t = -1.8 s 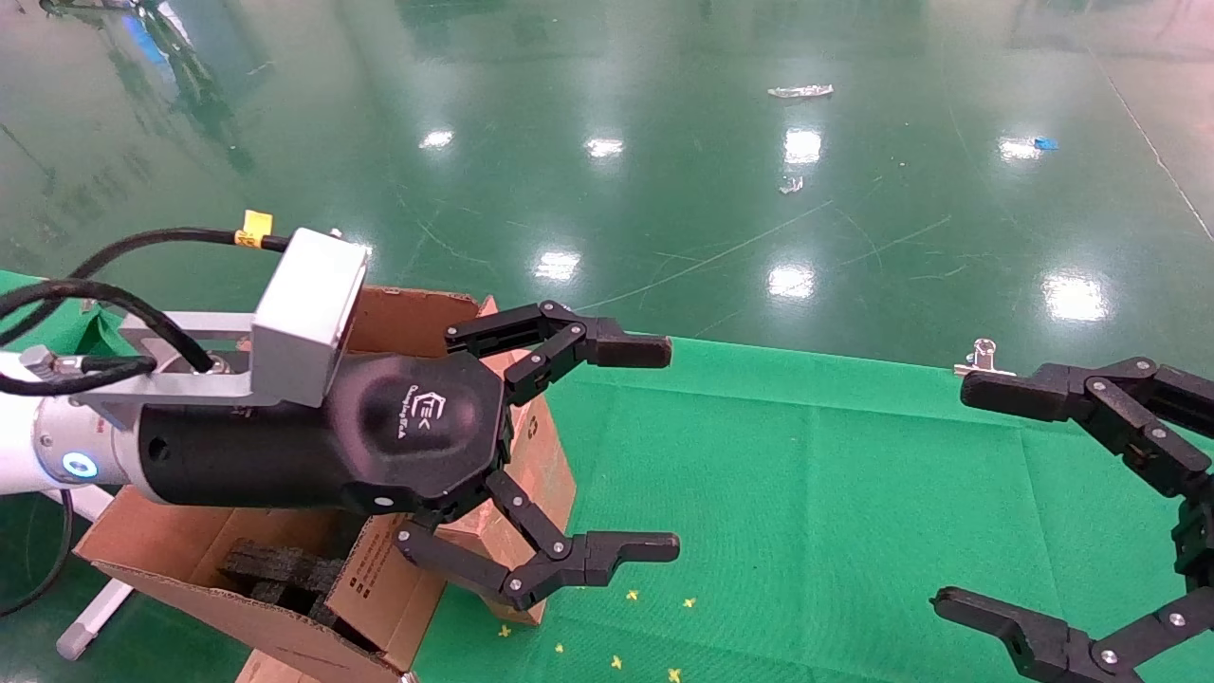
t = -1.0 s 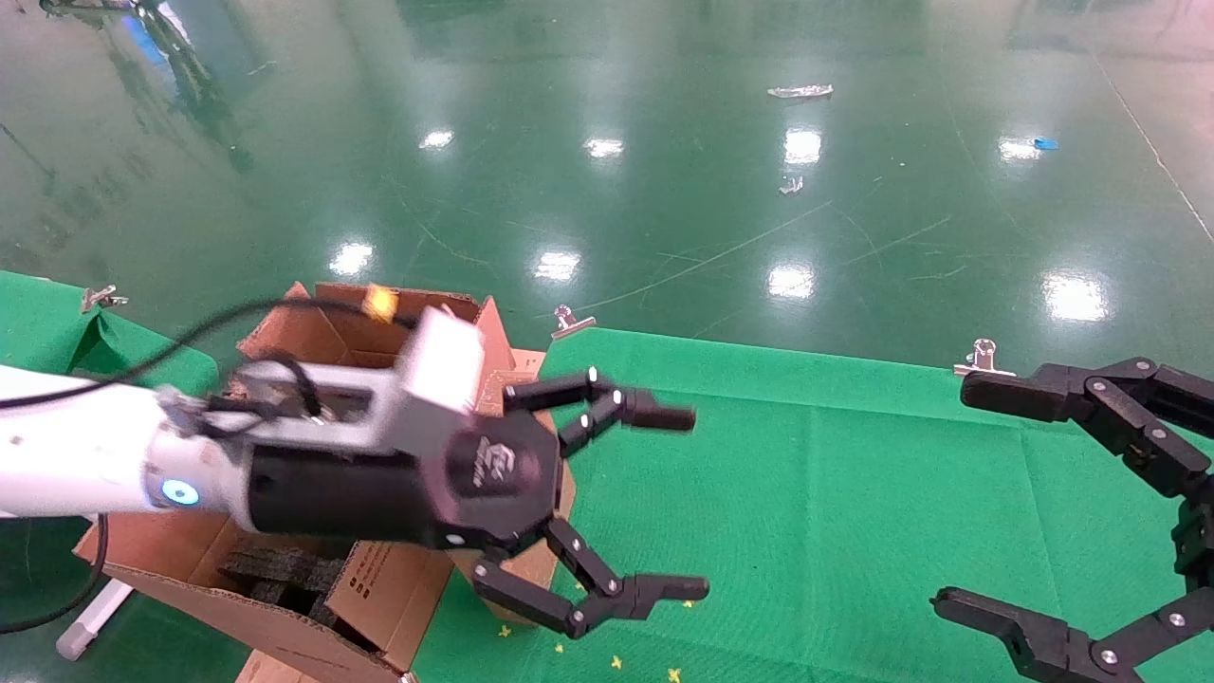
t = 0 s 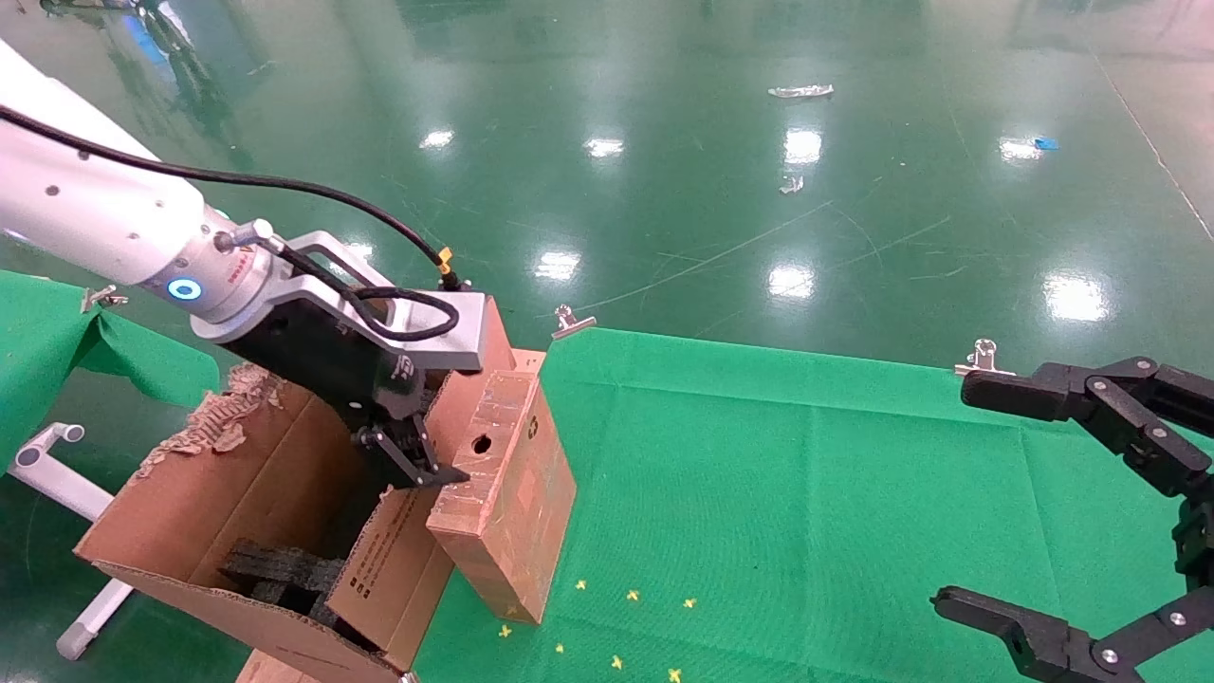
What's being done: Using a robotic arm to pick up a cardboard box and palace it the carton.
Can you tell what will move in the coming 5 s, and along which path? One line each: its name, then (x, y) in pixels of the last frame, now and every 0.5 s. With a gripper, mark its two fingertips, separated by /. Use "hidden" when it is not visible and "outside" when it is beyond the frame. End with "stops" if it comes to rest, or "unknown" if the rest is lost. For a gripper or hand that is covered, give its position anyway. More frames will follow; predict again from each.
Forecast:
small brown cardboard box: (503, 495) (503, 495) (503, 495) (503, 495) (501, 494) (497, 493) (505, 493) (476, 197) (264, 336) (262, 414) (254, 436)
robot's left gripper: (520, 494)/(539, 407) (507, 510)/(529, 425) (514, 496)/(502, 427) (542, 488)/(501, 446) (549, 507)/(507, 465) (540, 504)/(507, 467) (550, 472)/(533, 449) (476, 263)/(467, 248) (308, 312)/(298, 303) (291, 393)/(280, 387) (272, 428)/(260, 423)
robot's right gripper: outside/(1189, 466) outside/(1189, 466) outside/(1189, 466) outside/(1189, 466) outside/(1188, 467) (1163, 673)/(1172, 475) (1129, 613)/(1137, 505) (1118, 568)/(1121, 538) (1118, 558)/(1119, 547) (1118, 558)/(1119, 547) (1119, 574)/(1122, 533)

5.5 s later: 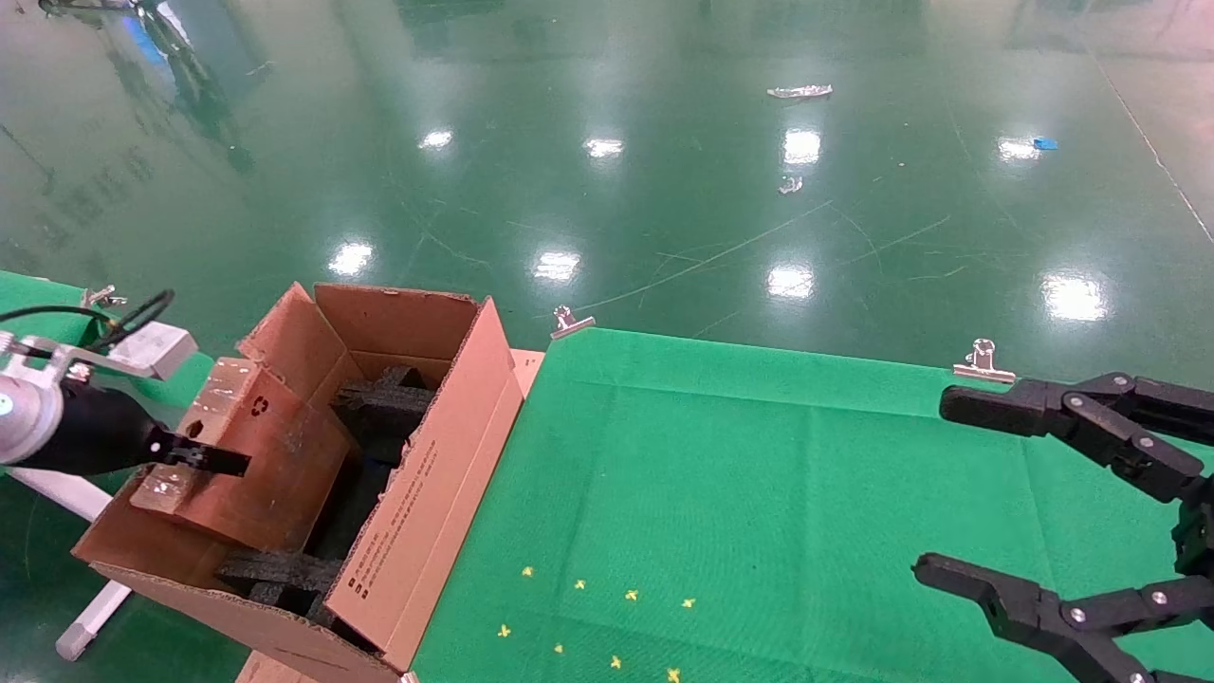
small brown cardboard box: (247, 459) (281, 480) (291, 483) (295, 481) (294, 478) (324, 505) stops
robot's left gripper: (272, 458)/(262, 453) (315, 489)/(308, 485) (342, 492)/(335, 487) (342, 476)/(326, 466) (339, 428)/(304, 408) (319, 312)/(271, 281) (386, 294)/(342, 258) (521, 325)/(488, 280) (621, 365)/(595, 297) (681, 444)/(668, 329) (691, 561)/(694, 385)
robot's right gripper: (1134, 625)/(1143, 498) (1168, 680)/(1176, 473) outside/(1189, 467) stops

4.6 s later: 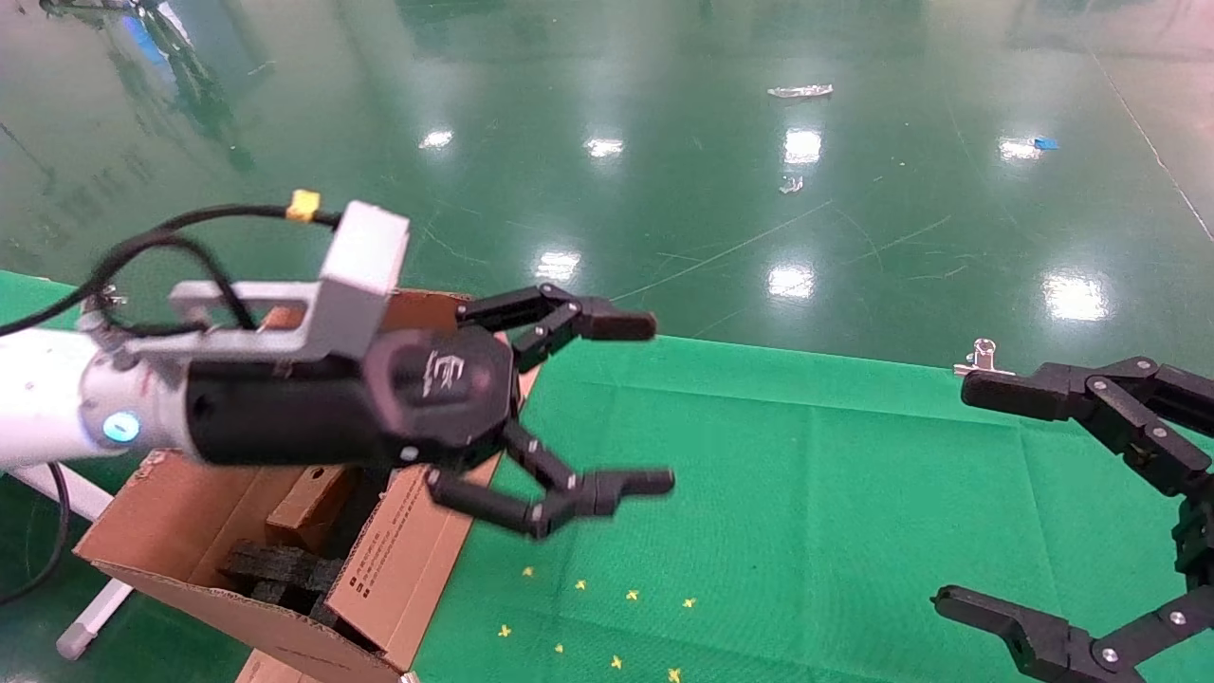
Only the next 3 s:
robot's left gripper: (687, 469)/(677, 340) (691, 566)/(694, 388) (691, 551)/(693, 381) (691, 544)/(692, 377) stops

